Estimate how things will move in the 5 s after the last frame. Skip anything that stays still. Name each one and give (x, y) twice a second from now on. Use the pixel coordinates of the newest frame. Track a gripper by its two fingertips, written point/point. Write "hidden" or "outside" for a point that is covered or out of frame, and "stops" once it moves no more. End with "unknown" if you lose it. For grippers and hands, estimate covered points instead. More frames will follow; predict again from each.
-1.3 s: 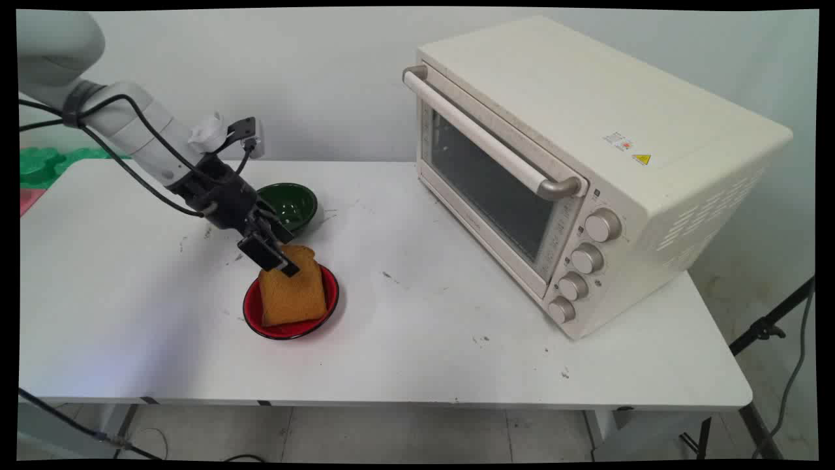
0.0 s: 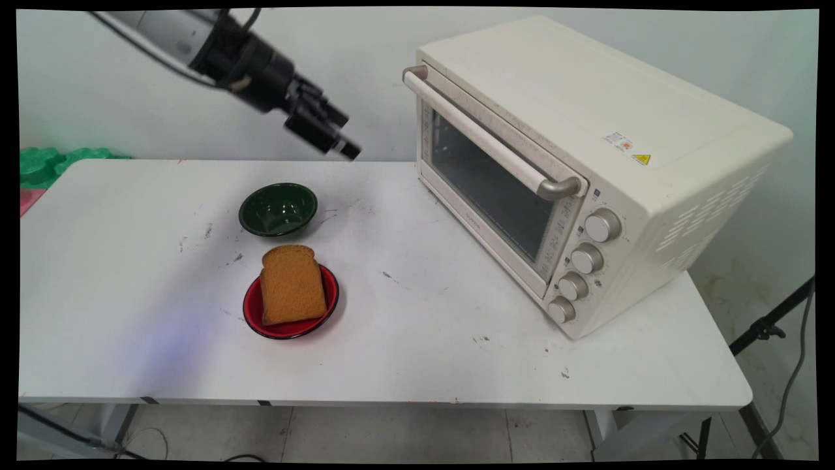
glass oven door with handle: (488, 175) (488, 175) (488, 175) (488, 175) (485, 177) (483, 178) (479, 181) (471, 186) (464, 192) (456, 199) (448, 206)
black robot gripper: (356, 155)/(346, 121) (392, 128)/(383, 103) (428, 100)/(421, 85) (457, 82)/(452, 74) (459, 97)/(458, 90) (461, 113)/(463, 106) (455, 128)/(459, 122) (439, 142)/(444, 135) (423, 156)/(429, 150) (407, 168)/(413, 161) (391, 180)/(397, 172)

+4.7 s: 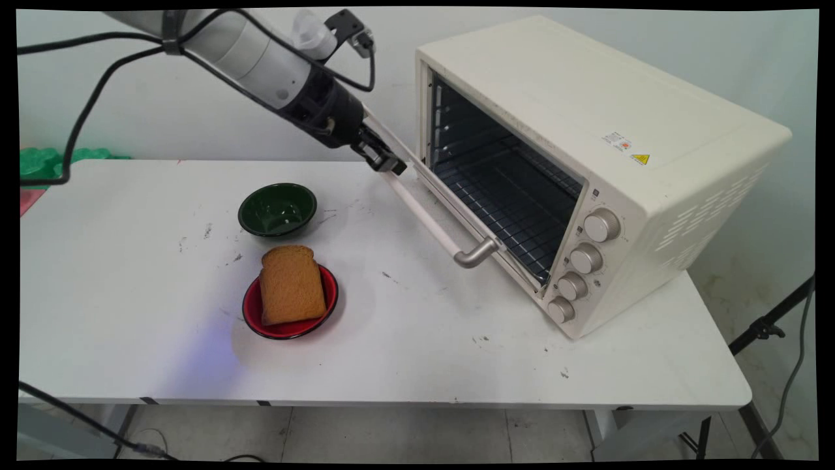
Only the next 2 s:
glass oven door with handle: (453, 202) (444, 208) (438, 214) (432, 220) (429, 225)
black robot gripper: (399, 174)/(406, 166) (383, 186)/(390, 178) (373, 196)/(379, 188) (362, 206)/(369, 198) (354, 212)/(361, 205)

